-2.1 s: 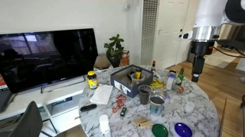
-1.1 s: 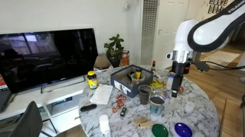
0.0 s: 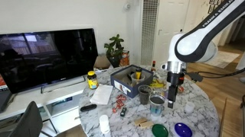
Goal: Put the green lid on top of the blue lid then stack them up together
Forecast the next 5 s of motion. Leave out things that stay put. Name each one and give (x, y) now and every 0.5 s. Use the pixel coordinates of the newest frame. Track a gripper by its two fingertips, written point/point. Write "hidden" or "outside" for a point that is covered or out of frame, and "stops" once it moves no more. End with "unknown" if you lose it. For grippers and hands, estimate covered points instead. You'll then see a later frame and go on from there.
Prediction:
gripper: (173, 102)/(171, 108) (175, 110)/(173, 119) (175, 116)/(173, 126) (171, 115)/(169, 125) (166, 118)/(163, 127) (164, 119)/(160, 128) (164, 119)/(160, 128) (165, 116)/(161, 124) (169, 120)/(166, 129) (168, 121)/(166, 130) (167, 125)/(165, 135)

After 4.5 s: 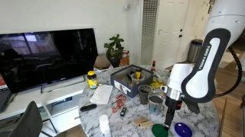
gripper: (169, 121)/(166, 130) (167, 124)/(165, 134) (167, 126)/(165, 135) (166, 128)/(165, 132) (165, 130)/(165, 130) (167, 125)/(164, 131) (167, 120)/(162, 129) (167, 119)/(163, 128) (166, 122)/(163, 128) (165, 123)/(164, 127) (164, 124)/(164, 126)

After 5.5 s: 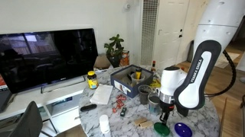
green lid: (162, 129) (171, 130) (177, 131) (181, 131) (185, 131) (187, 131) (186, 129) (184, 127) stops
gripper: (164, 125)/(164, 125) (172, 126)/(172, 126) (180, 125)/(180, 125) (184, 125)/(184, 126) (189, 127)/(189, 127) (192, 127)/(192, 128) (192, 127)/(192, 127) (189, 123)/(189, 123) (187, 121)/(187, 121) (187, 122)/(187, 122) (190, 120)/(184, 124)

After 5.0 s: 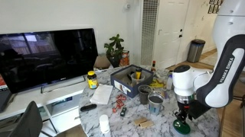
green lid: (182, 127) (181, 127) (179, 125) (176, 124) (175, 126) (177, 124) (176, 125) (175, 125) (174, 126) (172, 127) (172, 127)
blue lid: (181, 127) (181, 127) (179, 126) (176, 125) (175, 127) (177, 125) (176, 125) (175, 125) stops
gripper: (190, 120)/(184, 124) (190, 117)/(181, 123) (185, 119)/(179, 123) (181, 122)/(181, 123) (184, 121)/(179, 124) (184, 122)/(181, 123) (183, 123)/(182, 123) (183, 123)/(183, 123) (182, 121)/(179, 123) (183, 116)/(176, 121) (184, 116)/(175, 122)

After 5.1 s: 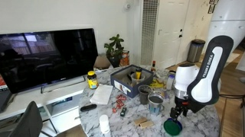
gripper: (184, 116)/(175, 122) (183, 120)/(177, 125) (183, 122)/(178, 126) (182, 124)/(179, 127) (182, 124)/(179, 126) (182, 124)/(179, 126) (182, 123)/(179, 126) (181, 122)/(179, 124) stops

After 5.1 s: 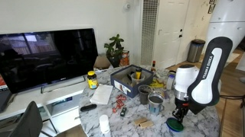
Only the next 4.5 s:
green lid: (175, 124) (173, 127) (174, 126) (174, 125) (171, 123) (168, 121) (167, 121) stops
blue lid: (175, 125) (173, 127) (174, 127) (174, 126) (171, 125) (168, 123) (166, 123) (165, 123) stops
gripper: (180, 122)/(179, 123) (183, 120)/(177, 125) (179, 123)/(178, 123) (178, 123)/(178, 123) (176, 122)/(175, 122) (172, 120)/(172, 120) (170, 120)/(170, 120) (169, 120)/(169, 121) (171, 123)/(170, 124) (170, 121)/(170, 121)

